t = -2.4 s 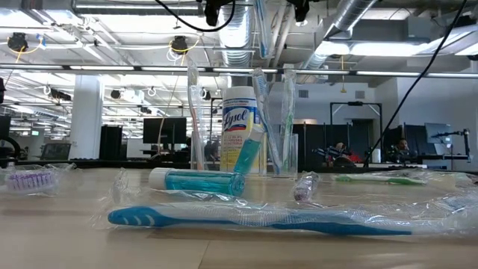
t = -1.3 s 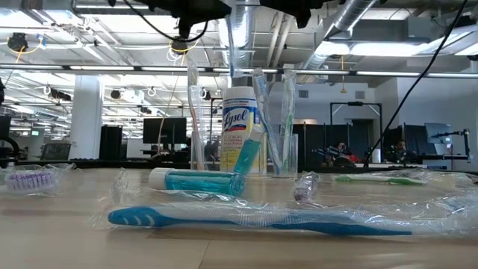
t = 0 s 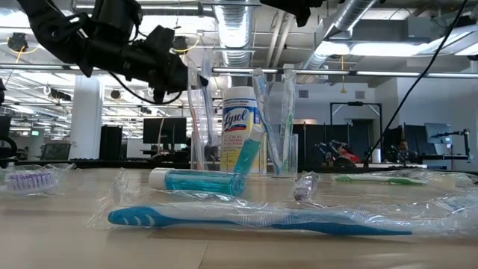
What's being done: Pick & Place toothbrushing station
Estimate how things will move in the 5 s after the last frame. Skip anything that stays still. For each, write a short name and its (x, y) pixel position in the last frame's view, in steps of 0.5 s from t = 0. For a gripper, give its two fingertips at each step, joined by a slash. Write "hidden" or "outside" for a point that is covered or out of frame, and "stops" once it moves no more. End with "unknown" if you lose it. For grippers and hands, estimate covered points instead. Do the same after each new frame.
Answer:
wrapped blue and white toothbrush: (208, 99) (212, 115) (213, 126) (211, 129) stops
robot's left gripper: (207, 84)/(207, 84) (212, 109)/(212, 109) (211, 117)/(213, 115) (210, 117)/(215, 111) (197, 106)/(204, 99) (172, 110)/(177, 103) (140, 125)/(139, 116) (87, 144)/(75, 132) (32, 161)/(12, 150) (17, 166)/outside (11, 168)/outside

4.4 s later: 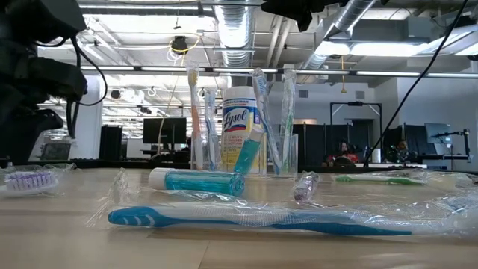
wrapped blue and white toothbrush: (211, 129) (211, 129) (211, 129) (208, 132) (204, 136) stops
wrapped green and white toothbrush: (30, 170) (31, 170) (31, 170) (42, 167) (58, 164) (84, 127) (121, 66) (148, 25) (165, 7) (168, 8) (168, 8)
robot's left gripper: (20, 165)/outside (11, 168)/outside (6, 176)/outside (2, 179)/outside outside (30, 134)/(30, 134) (83, 66)/(83, 66) (125, 11)/(125, 11) (147, 6)/(147, 6) stops
robot's right gripper: outside/(261, 6) outside/(261, 7) outside/(261, 8) outside/(261, 8) outside/(261, 8) (262, 2)/(262, 10) outside/(265, 5) outside outside (239, 11)/(239, 4) (212, 32)/(211, 19)

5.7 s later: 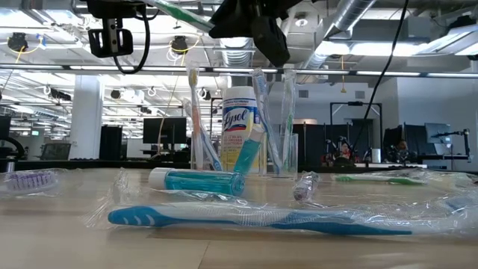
wrapped green and white toothbrush: (169, 10) (171, 12) (174, 15) (180, 17) (202, 10) (225, 3) (228, 5) (224, 7) stops
robot's left gripper: (146, 1)/(146, 1) (146, 1)/(146, 1) (150, 4)/(150, 1) outside outside outside outside outside outside outside outside
robot's right gripper: (212, 35)/(211, 27) (212, 33)/(212, 33) (214, 38)/(214, 38) (214, 34)/(214, 34) (213, 25)/(213, 25) outside outside (222, 0)/(222, 0) stops

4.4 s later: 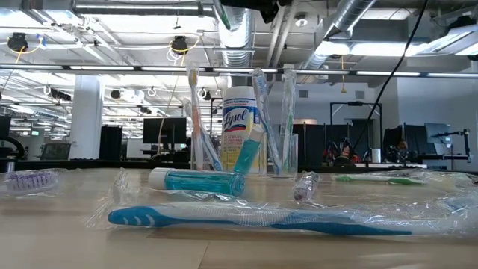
wrapped green and white toothbrush: (221, 9) (221, 9) (221, 9) (219, 11) (216, 14) (215, 25) (208, 51) (204, 73) (212, 88) (217, 92) (217, 81)
robot's left gripper: outside outside outside outside outside outside (214, 23)/(214, 23) (210, 45)/(210, 45) (223, 68)/(224, 68) (227, 70)/(227, 70) (225, 56)/(225, 56)
robot's right gripper: (221, 1)/(221, 1) outside outside outside (233, 24)/(233, 29) (260, 4)/(258, 11) (273, 1)/(270, 8) (274, 2)/(271, 9) (275, 4)/(272, 11) (277, 7)/(274, 14) (278, 9)/(275, 15)

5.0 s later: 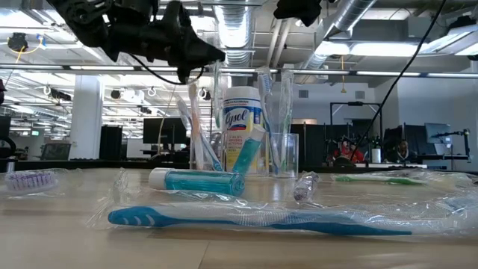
wrapped green and white toothbrush: (217, 81) (217, 101) (218, 108) (218, 114) (219, 121) stops
wrapped orange and white toothbrush: (196, 125) (199, 127) (201, 127) (204, 128) stops
robot's left gripper: (225, 56)/(225, 56) (228, 76)/(228, 75) (230, 100)/(231, 99) (230, 101)/(230, 98) (227, 78)/(228, 71) (217, 47)/(217, 38) (211, 35)/(209, 25) (209, 19)/(205, 7) (209, 17)/(205, 4) stops
robot's right gripper: (278, 9)/(275, 15) (278, 8)/(275, 15) (278, 8)/(275, 15) (278, 9)/(275, 16) (280, 11)/(277, 17) (293, 26)/(290, 32) (319, 61)/(317, 65) (355, 120)/(354, 122) (388, 140)/(387, 140) (416, 147)/(415, 148) (418, 151)/(416, 153)

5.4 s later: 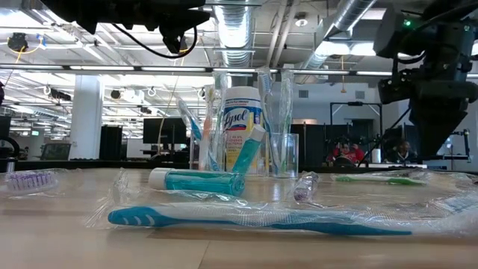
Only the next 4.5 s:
wrapped green and white toothbrush: (388, 179) (389, 179) (389, 179) (390, 179) (378, 157) (366, 135) (354, 112) (321, 73) (284, 45) (250, 22)
robot's left gripper: (209, 16)/(205, 3) (209, 16)/(205, 3) (209, 15)/(205, 2) (209, 15)/(205, 2) (209, 15)/(205, 2) (209, 15)/(205, 2) (209, 15)/(205, 2) (209, 14)/(204, 0) (209, 13)/outside (210, 9)/outside
robot's right gripper: (423, 160)/(421, 160) (433, 174)/(430, 172) (434, 176)/(432, 175) (440, 182)/(438, 181) (437, 182)/(437, 182) (420, 148)/(420, 148) (392, 111)/(392, 111) (358, 67)/(358, 67) (320, 43)/(320, 43) (285, 21)/(285, 21)

